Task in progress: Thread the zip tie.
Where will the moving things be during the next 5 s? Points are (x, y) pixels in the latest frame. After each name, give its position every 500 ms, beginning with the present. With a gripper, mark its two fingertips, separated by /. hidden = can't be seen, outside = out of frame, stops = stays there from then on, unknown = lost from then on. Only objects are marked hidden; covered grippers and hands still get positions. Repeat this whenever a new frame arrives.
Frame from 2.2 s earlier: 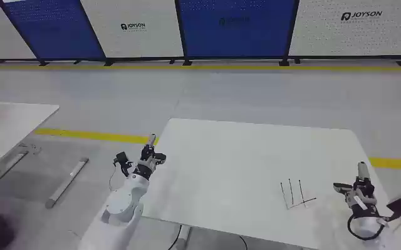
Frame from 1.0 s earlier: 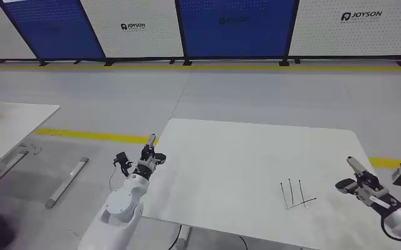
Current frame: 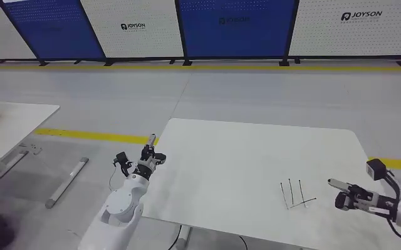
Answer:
robot's right gripper: (330, 181)/(336, 200) (333, 178)/(341, 198) (321, 183)/(335, 203) (312, 191)/(325, 205) (313, 191)/(326, 202) (304, 189)/(321, 201) (306, 190)/(320, 202) (307, 192)/(314, 200) (309, 195)/(313, 199) (310, 194)/(314, 199) (313, 195)/(313, 196)

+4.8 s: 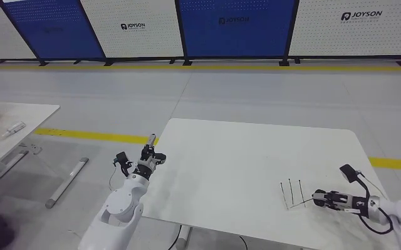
black zip tie: (303, 202) (302, 196) (300, 189) (277, 174) (260, 169) (258, 169) (258, 169) (258, 169) (258, 169) (251, 169) (244, 168)
robot's left gripper: (161, 154)/(153, 133) (161, 154)/(153, 133) (161, 154)/(153, 133) (161, 154)/(153, 133) (161, 154)/(153, 133) (188, 160)/(186, 138) (196, 165)/(195, 142) (196, 165)/(195, 142) (202, 166)/(204, 144) (205, 165)/(207, 143) (215, 171)/(224, 151)
robot's right gripper: (312, 196)/(312, 196) (320, 190)/(320, 190) (325, 186)/(325, 186) (286, 168)/(286, 168) (268, 164)/(268, 164) (268, 164)/(268, 164) (268, 164)/(268, 164) (268, 164)/(268, 164) (268, 164)/(268, 164) (267, 164)/(267, 164) (249, 165)/(249, 165)

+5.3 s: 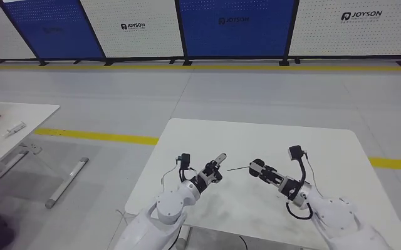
black zip tie: (240, 168) (237, 167) (234, 167) (231, 166) (230, 166) (230, 166) (230, 166) (229, 166) (227, 171) stops
robot's left gripper: (218, 172)/(225, 153) (223, 175)/(222, 155) (230, 178)/(228, 159) (235, 173)/(230, 155) (233, 170)/(229, 153) (235, 168)/(235, 160) (235, 164)/(235, 164) (233, 164)/(233, 163) (232, 169)/(232, 169) stops
robot's right gripper: (249, 164)/(249, 164) (243, 164)/(243, 164) (240, 163)/(240, 163) (241, 163)/(241, 163) (241, 163)/(241, 163) (241, 163)/(241, 163) (241, 163)/(241, 163) (241, 161)/(243, 164) (256, 161)/(259, 168) (259, 163)/(273, 165) (263, 172)/(290, 169)

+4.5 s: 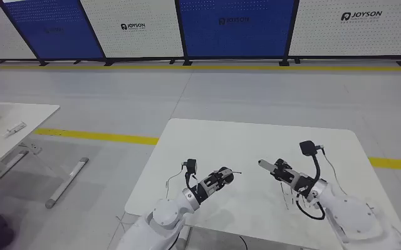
black zip tie: (227, 171) (227, 171) (227, 171) (227, 167) (222, 163) (221, 168) (227, 171) (232, 174) (233, 181) (235, 186) (236, 187)
robot's left gripper: (232, 169)/(232, 169) (232, 169)/(232, 169) (232, 169)/(232, 169) (232, 169)/(232, 168) (226, 154)/(226, 154) (226, 167)/(226, 167) (229, 174)/(229, 173) (238, 171)/(238, 171) (239, 180)/(239, 180) (241, 186)/(241, 185) (241, 186)/(241, 185)
robot's right gripper: (259, 163)/(273, 165) (263, 172)/(290, 169) (267, 173)/(298, 165) (268, 191)/(294, 169) (268, 191)/(294, 169) (268, 191)/(294, 169) (268, 191)/(294, 169) (268, 191)/(294, 169) (268, 191)/(294, 169) (268, 192)/(294, 170) (279, 196)/(304, 179)

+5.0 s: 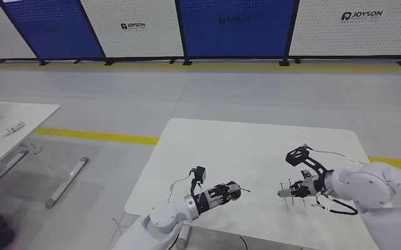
black zip tie: (291, 191) (291, 191) (291, 191) (291, 191) (291, 191) (291, 191) (291, 191) (291, 191) (293, 186) (296, 180) (297, 176)
robot's right gripper: (279, 196)/(304, 179) (275, 189)/(303, 176) (269, 181)/(300, 172) (273, 185)/(305, 179) (279, 187)/(302, 186) (282, 192)/(300, 192) (284, 193)/(300, 194) (285, 193)/(299, 194) (291, 193)/(291, 193) (293, 190)/(293, 190) (294, 177)/(294, 177)

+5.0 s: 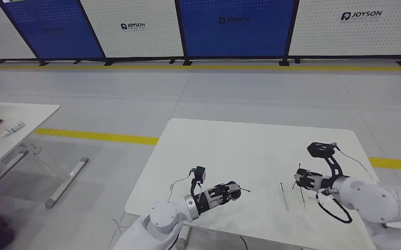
black zip tie: (236, 187) (240, 186) (244, 184) (242, 181) stops
black zip tie: (297, 176) (286, 171) (277, 167) (274, 168) (270, 169) (267, 171) stops
robot's left gripper: (241, 186)/(241, 185) (246, 182)/(246, 182) (249, 182)/(249, 182) (247, 178)/(247, 178) stops
robot's right gripper: (294, 177)/(294, 177) (281, 165)/(282, 165) (274, 166)/(275, 166) (271, 165)/(271, 165) (267, 167)/(267, 167) (266, 168)/(267, 168) (260, 170)/(261, 170) (260, 170)/(261, 170) (260, 170)/(261, 170) (260, 170)/(261, 170) (263, 166)/(263, 166)

